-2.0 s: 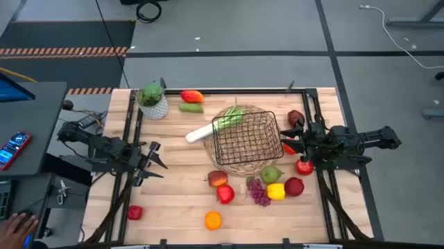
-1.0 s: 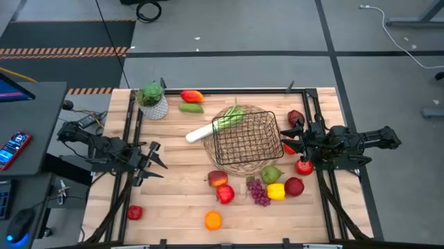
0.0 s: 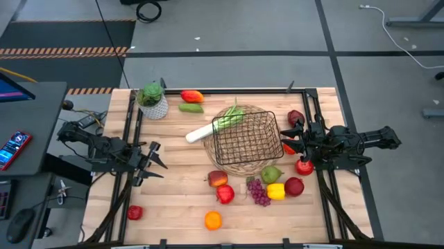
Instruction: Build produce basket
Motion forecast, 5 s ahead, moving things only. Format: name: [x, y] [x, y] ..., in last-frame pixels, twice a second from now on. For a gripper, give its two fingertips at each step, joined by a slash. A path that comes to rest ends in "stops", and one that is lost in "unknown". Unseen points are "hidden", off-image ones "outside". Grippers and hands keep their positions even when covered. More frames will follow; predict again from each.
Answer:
robot's right gripper: [281, 139]/[280, 132] [281, 139]/[280, 132] [296, 128]/[293, 121] [292, 141]/[287, 133] [277, 153]/[273, 144] [261, 169]/[259, 159] [271, 179]/[270, 170] [285, 195]/[286, 187] [293, 203]/[292, 194] [285, 200]/[286, 185] [278, 194]/[279, 178]

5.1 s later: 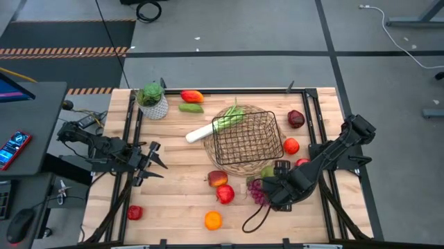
yellow bell pepper: hidden hidden [275, 192] [275, 192] [275, 192] [275, 192] [270, 189] [255, 183] [241, 177] [230, 150] [227, 131]
robot's right gripper: [276, 195]/[276, 179] [273, 200]/[272, 184] [277, 203]/[276, 186] [278, 203]/[278, 183] [278, 203]/[279, 184] [278, 204]/[278, 186] [279, 200]/[279, 183] [257, 197]/[256, 179] [244, 198]/[238, 182] [223, 149]/[224, 140] [222, 129]/[222, 124]

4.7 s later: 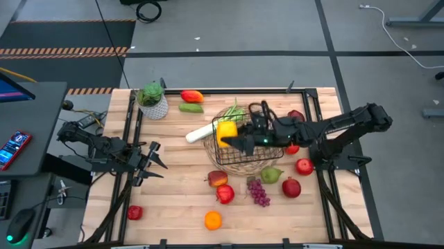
yellow bell pepper: [227, 133] [227, 130] [242, 154] [259, 162] [250, 150] [244, 140] [244, 133] [249, 129] [249, 127] [245, 133] [245, 136]
robot's right gripper: [221, 138]/[223, 132] [222, 138]/[221, 129] [250, 167]/[238, 160] [268, 170]/[255, 167] [253, 155]/[245, 151] [246, 149]/[243, 142] [242, 144]/[245, 133] [249, 135]/[252, 119] [247, 130]/[251, 115] [242, 136]/[244, 124] [239, 135]/[244, 119]

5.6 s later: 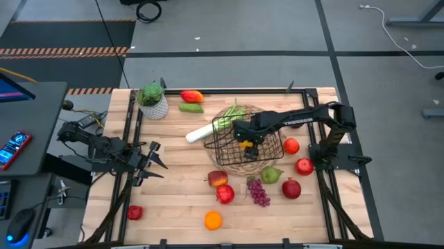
robot's right gripper: [250, 152]/[254, 138] [253, 147]/[257, 134] [253, 144]/[257, 131] [249, 143]/[253, 130] [248, 143]/[253, 130] [247, 144]/[252, 131] [247, 144]/[253, 130] [237, 137]/[242, 120] [233, 163]/[233, 143] [245, 181]/[244, 161] [262, 197]/[264, 177]

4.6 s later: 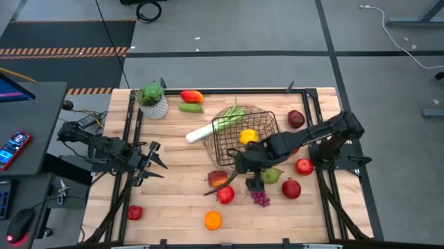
green pear: [271, 174] hidden [271, 174] hidden [271, 174] [269, 177] [267, 183] [264, 186] [262, 186] [252, 180] [244, 175]
robot's right gripper: [247, 184]/[247, 164] [264, 198]/[267, 179] [283, 194]/[288, 175] [278, 187]/[284, 168] [279, 184]/[281, 167] [276, 187]/[274, 170] [270, 194]/[267, 176] [268, 194]/[265, 180] [266, 194]/[263, 178] [249, 193]/[252, 178] [244, 189]/[252, 178]

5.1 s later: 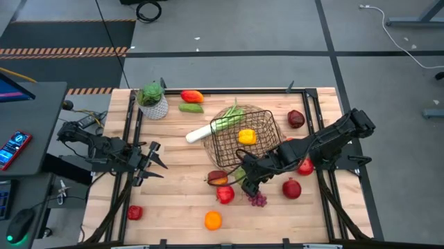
green pear: [244, 176] [244, 177] [246, 181] [240, 178] [239, 178] [234, 173] [231, 169] [230, 168] [229, 167] [227, 149] [226, 127]
robot's right gripper: [243, 189]/[251, 178] [240, 190]/[250, 181] [236, 182]/[250, 185] [228, 177]/[241, 189] [228, 177]/[241, 189] [226, 180]/[239, 183] [231, 186]/[232, 172] [232, 178]/[225, 161] [233, 178]/[228, 161] [230, 158]/[229, 141] [230, 140]/[231, 125]

